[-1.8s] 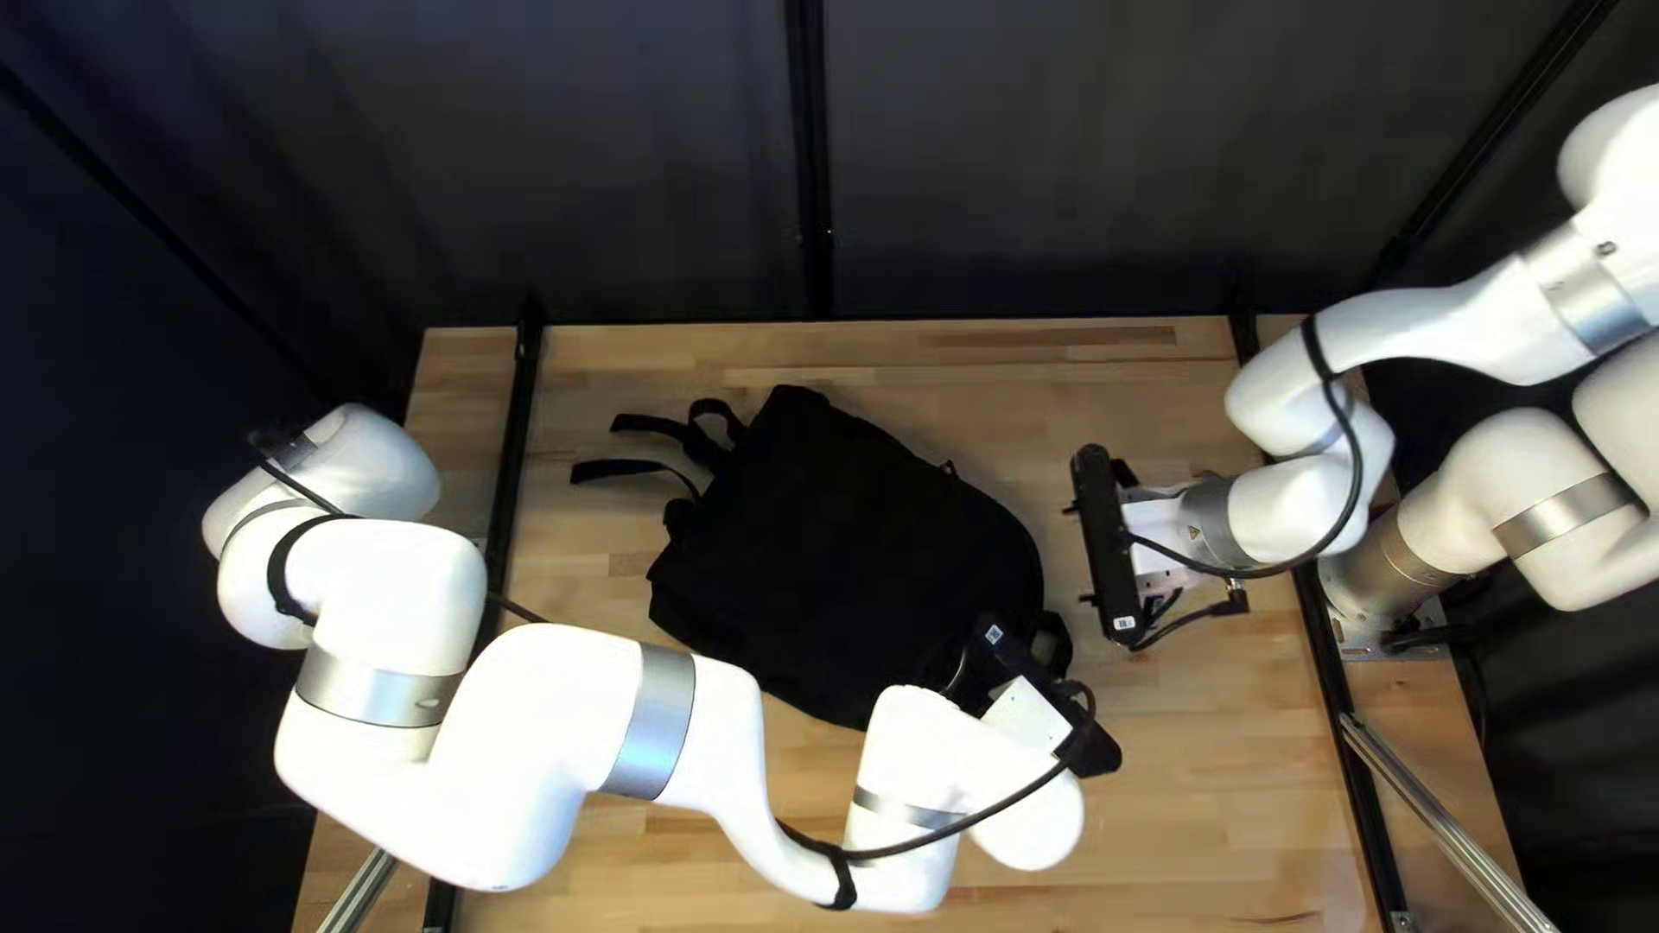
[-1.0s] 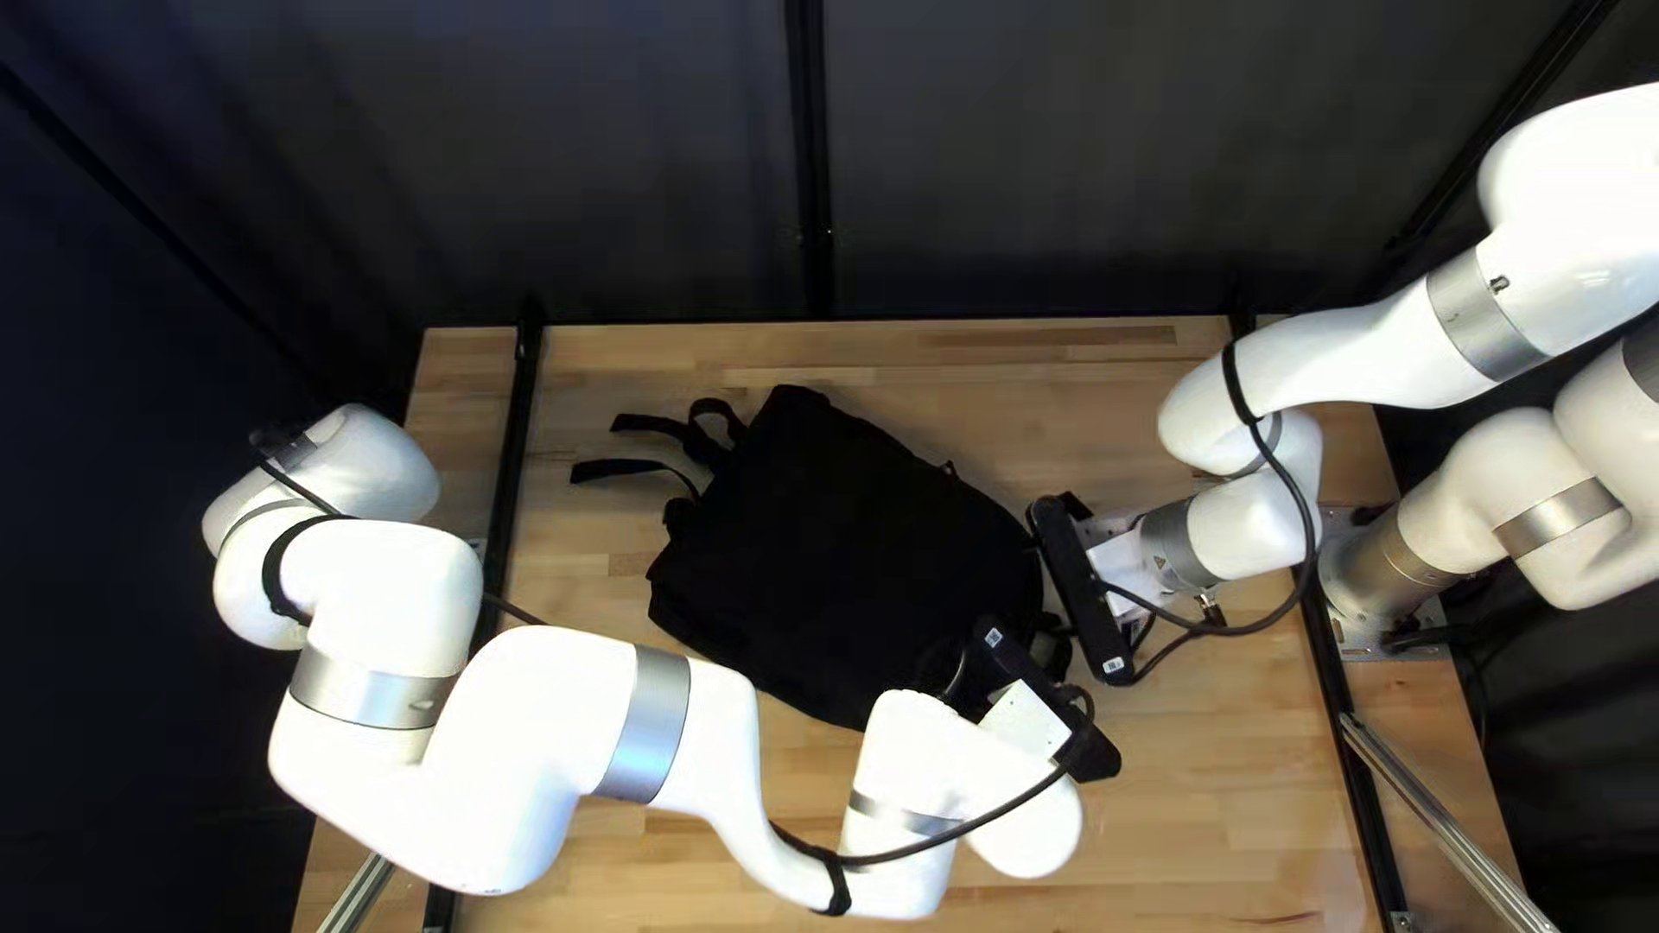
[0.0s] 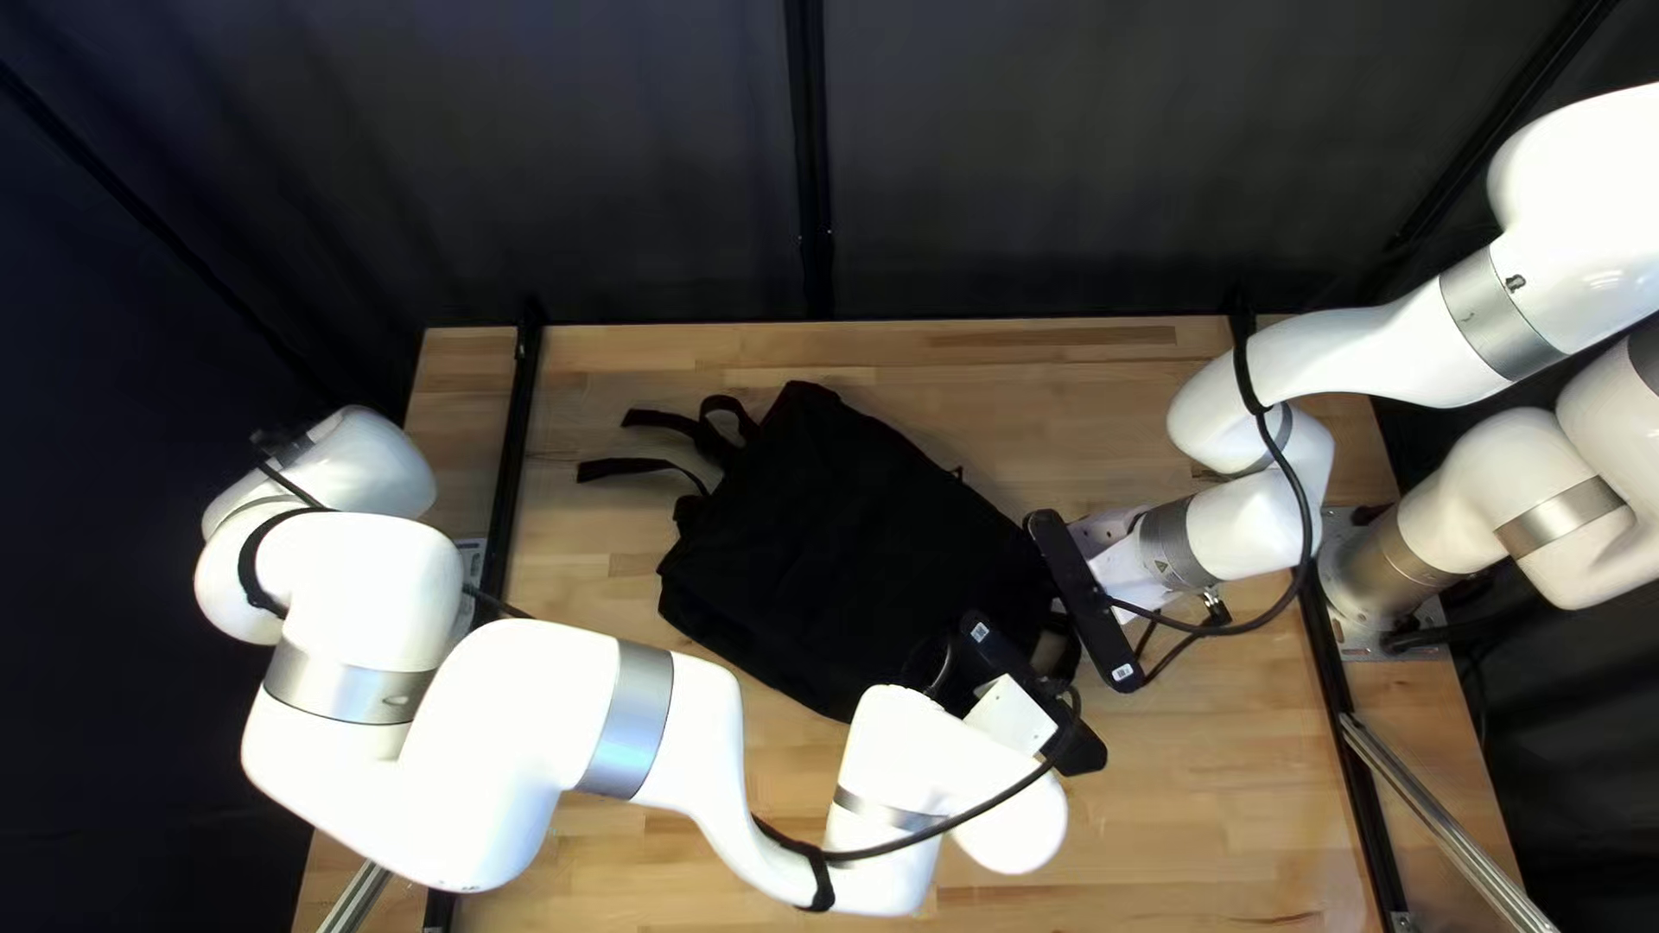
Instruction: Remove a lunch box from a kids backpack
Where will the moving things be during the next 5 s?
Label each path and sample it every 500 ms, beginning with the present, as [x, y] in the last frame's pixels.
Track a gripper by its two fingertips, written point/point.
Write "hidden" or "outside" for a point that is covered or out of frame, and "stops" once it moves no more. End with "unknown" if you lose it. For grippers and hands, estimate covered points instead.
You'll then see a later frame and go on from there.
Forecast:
robot's left gripper: [906, 742]/[906, 742] [887, 737]/[887, 737] [862, 736]/[862, 736] [824, 715]/[824, 715] [797, 692]/[797, 692] [777, 667]/[777, 667] [757, 647]/[757, 647] [742, 637]/[742, 637] [727, 632]/[727, 632] [693, 613]/[763, 661] [763, 649]/[828, 712]
robot's right gripper: [1039, 582]/[1039, 582] [1043, 577]/[1043, 577] [1048, 574]/[1048, 574] [1049, 572]/[1049, 572] [1047, 571]/[1047, 571] [1048, 571]/[1048, 571] [1051, 574]/[1051, 574] [1053, 574]/[1053, 574] [1054, 573]/[1054, 573] [1055, 573]/[1055, 573] [1081, 608]/[1040, 534]

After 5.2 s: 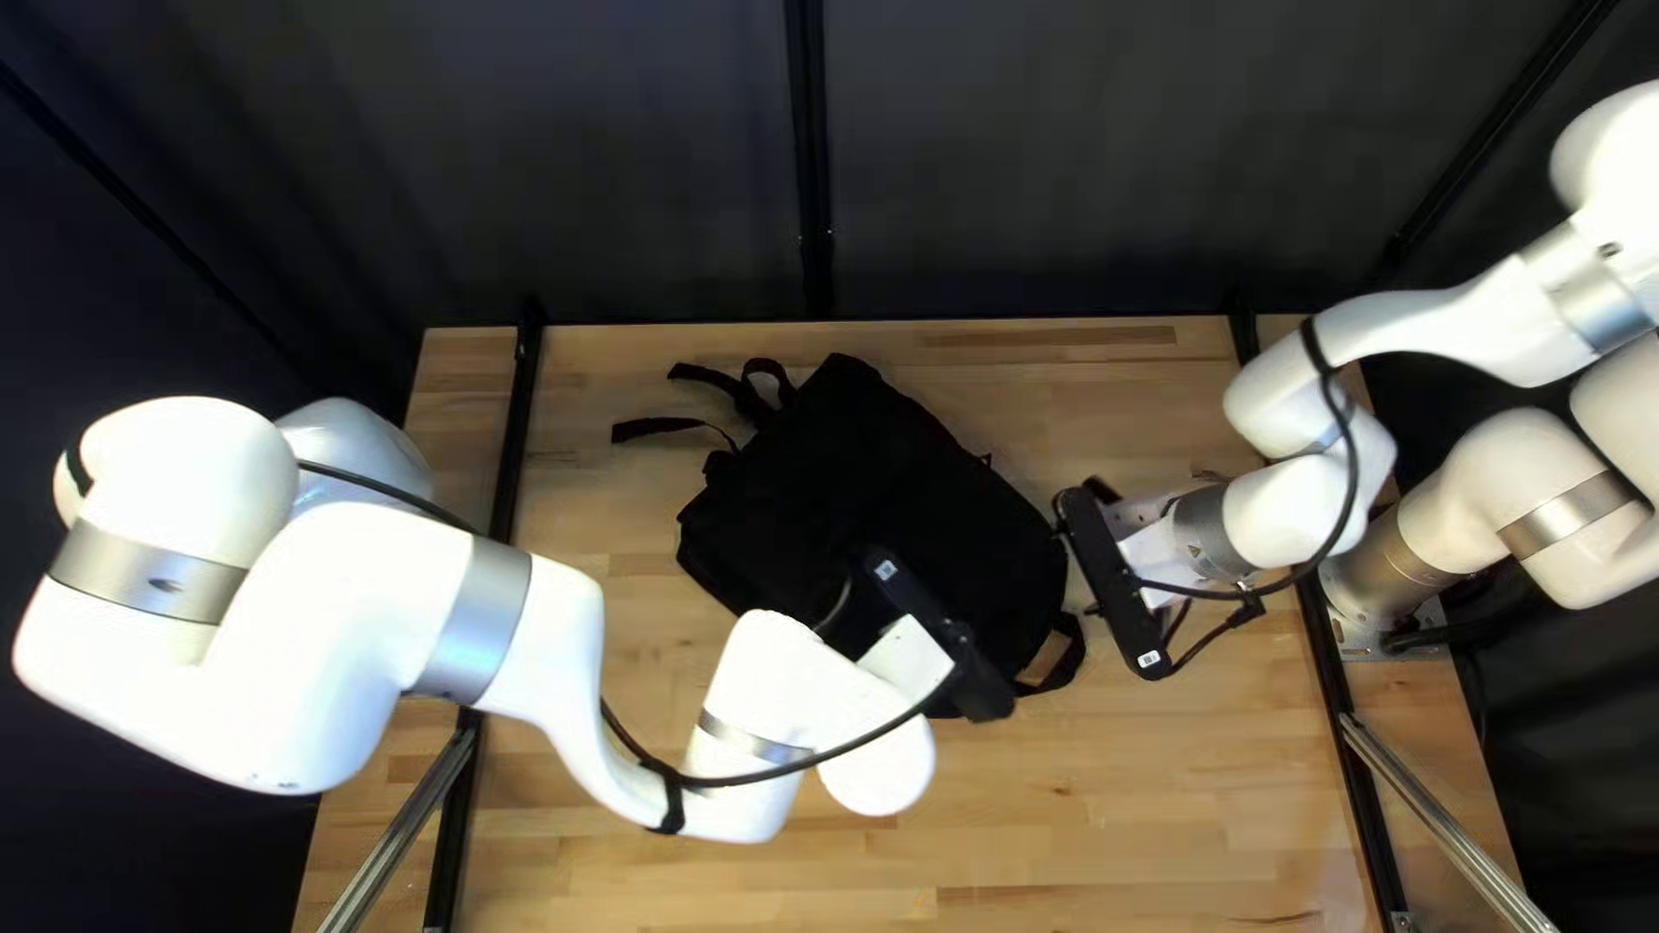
robot's left gripper: [799, 650]/[860, 718] [861, 645]/[915, 717] [876, 609]/[928, 681] [873, 583]/[912, 636] [880, 583]/[880, 583] [856, 548]/[856, 548] [832, 535]/[832, 535] [832, 526]/[832, 526] [830, 520]/[830, 520] [838, 527]/[838, 527] [825, 514]/[825, 514]
robot's right gripper: [1092, 603]/[1054, 526] [1107, 592]/[1077, 510] [1106, 586]/[1079, 503] [1113, 584]/[1087, 500] [1111, 590]/[1085, 506] [1083, 614]/[1052, 528] [1077, 622]/[1043, 538] [1071, 630]/[1035, 547] [1059, 620]/[1027, 537] [1059, 620]/[1027, 537] [1037, 642]/[991, 573]

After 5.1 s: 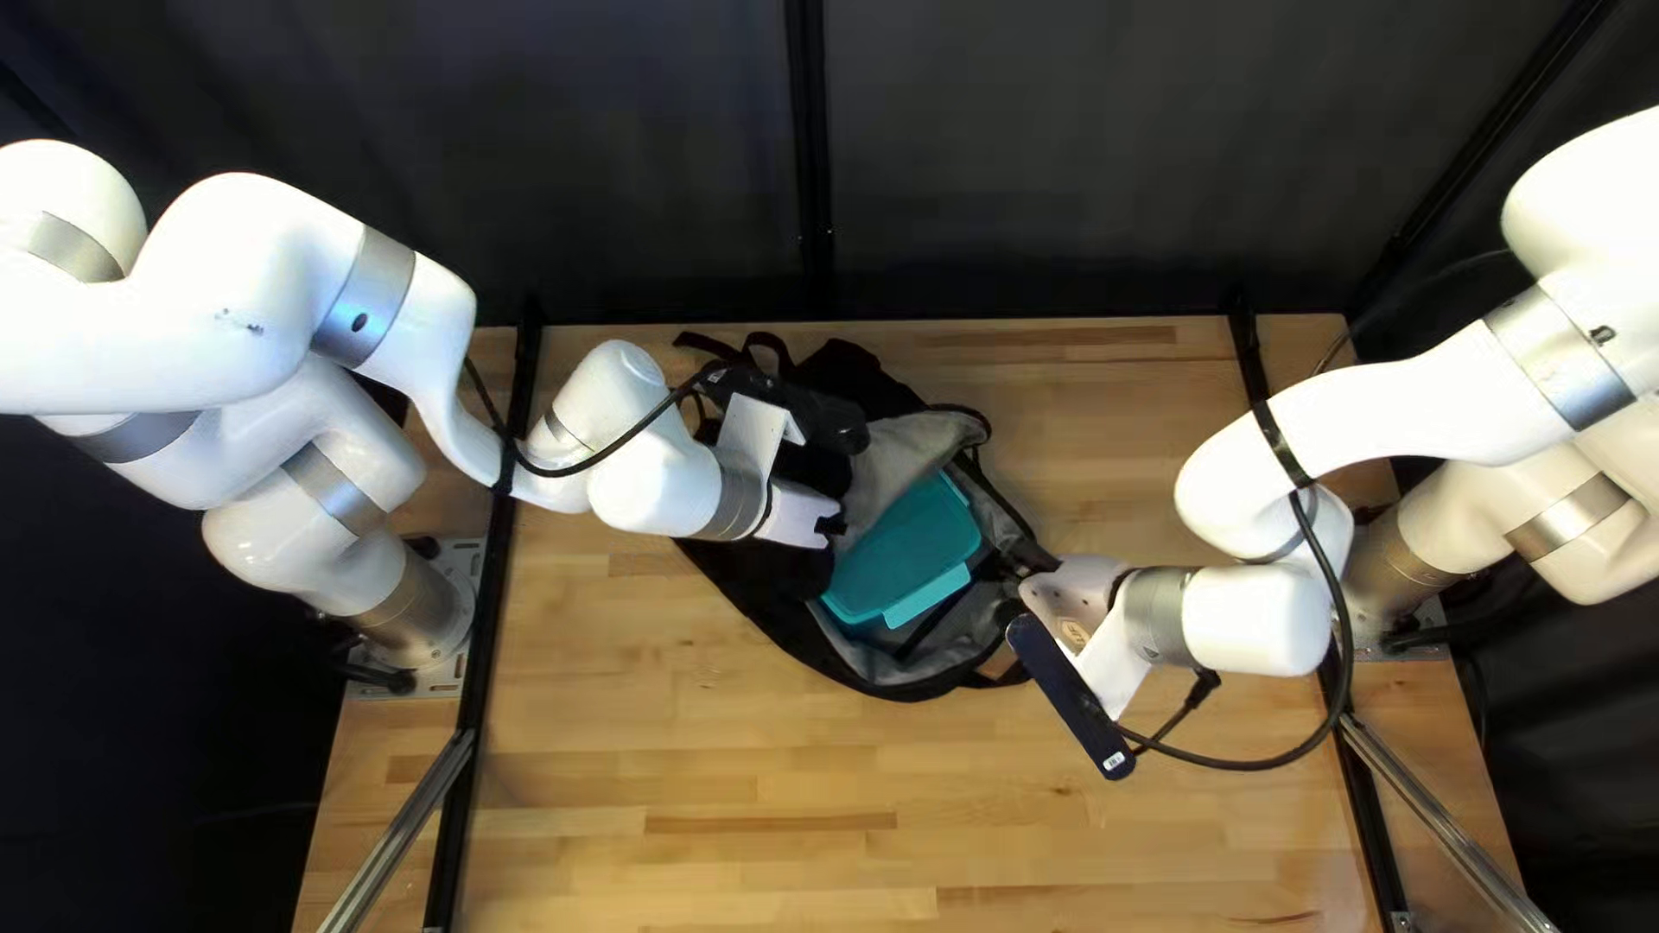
teal lunch box: [887, 544] [887, 544] [887, 544] [887, 543] [887, 541] [887, 539] [895, 544] [903, 548] [915, 552] [949, 552] [1003, 519]
robot's right gripper: [1030, 638]/[983, 573] [987, 626]/[939, 572] [961, 611]/[915, 557] [941, 599]/[898, 545] [950, 586]/[906, 531] [950, 598]/[905, 543] [920, 578]/[920, 578] [947, 589]/[947, 589] [967, 569]/[967, 569] [1009, 573]/[1009, 573] [1073, 547]/[1073, 547]

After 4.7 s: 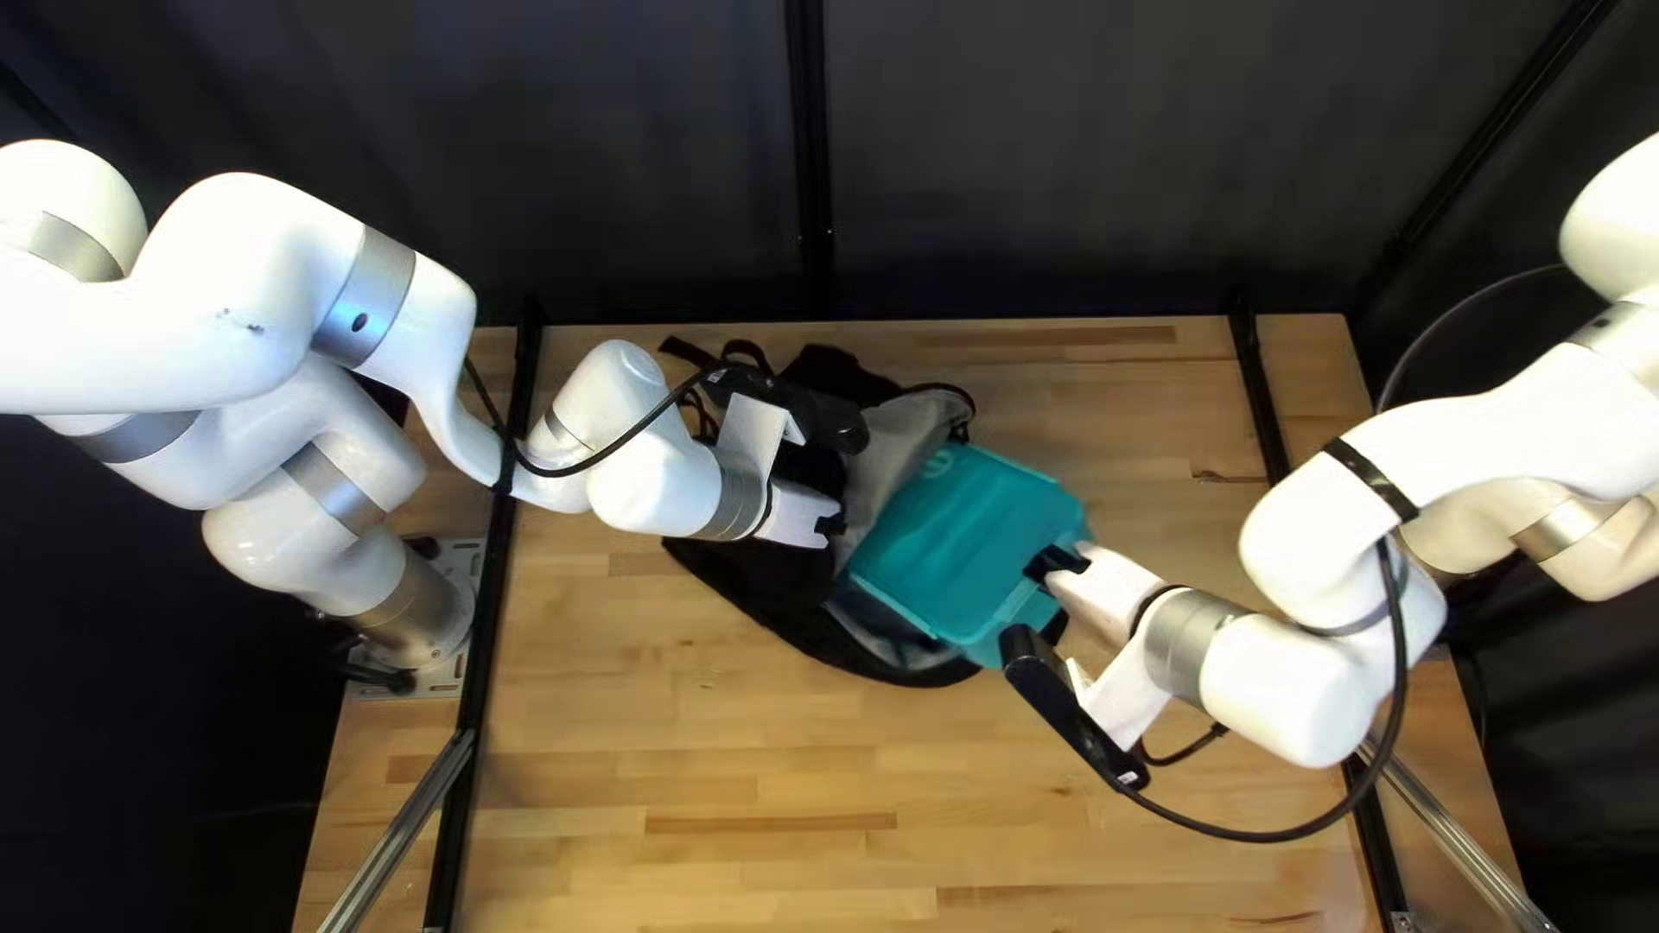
teal lunch box: [964, 552] [1033, 494] [1102, 435] [1130, 393] [1146, 355] [1136, 348] [1150, 362] [1148, 380] [1143, 389] stops
robot's right gripper: [1035, 569]/[1035, 569] [1092, 537]/[1092, 537] [1147, 453]/[1147, 453] [1178, 393]/[1178, 393] [1187, 370]/[1187, 370] [1172, 374]/[1172, 374] [1190, 393]/[1190, 393] [1188, 411]/[1188, 411] [1184, 426]/[1184, 425] [1179, 492]/[1190, 428] [1193, 488]/[1204, 418]

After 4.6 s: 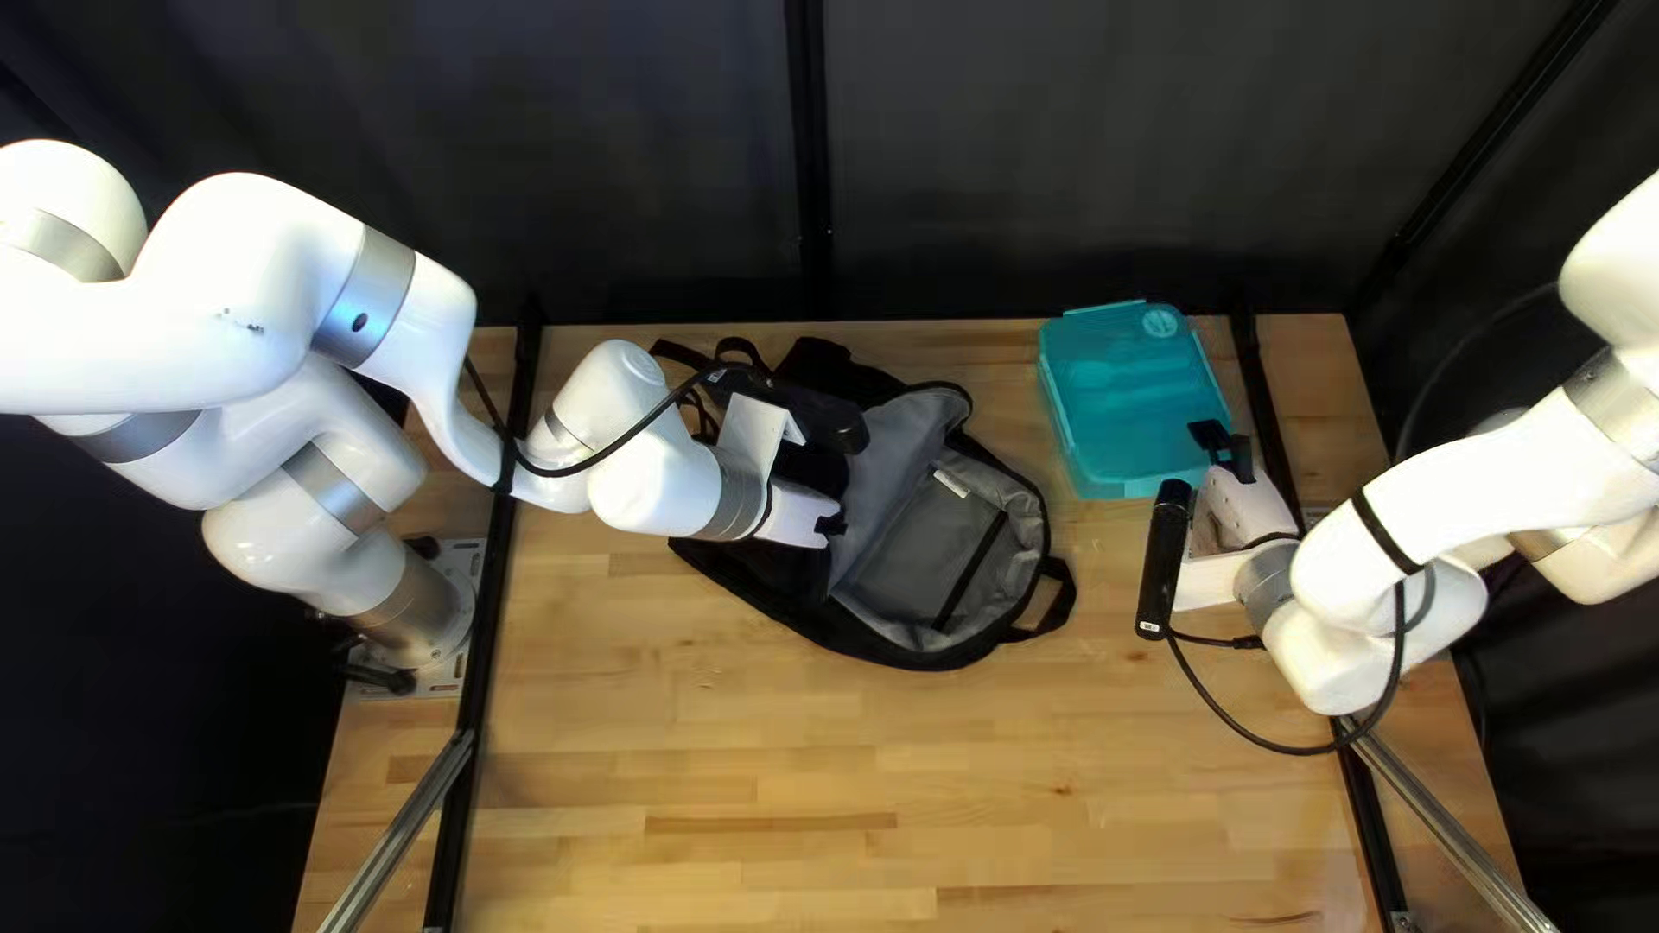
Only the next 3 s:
robot's left gripper: [825, 514]/[825, 514] [825, 514]/[825, 514] [825, 514]/[825, 514] [795, 501]/[869, 536] [787, 501]/[865, 542] [714, 458]/[805, 502] [598, 420]/[704, 469]
robot's right gripper: [1183, 495]/[1195, 429] [1199, 467]/[1211, 392] [1225, 413]/[1239, 328] [1231, 418]/[1243, 332] [1245, 413]/[1257, 327] [1257, 393]/[1266, 303] [1264, 363]/[1269, 269]

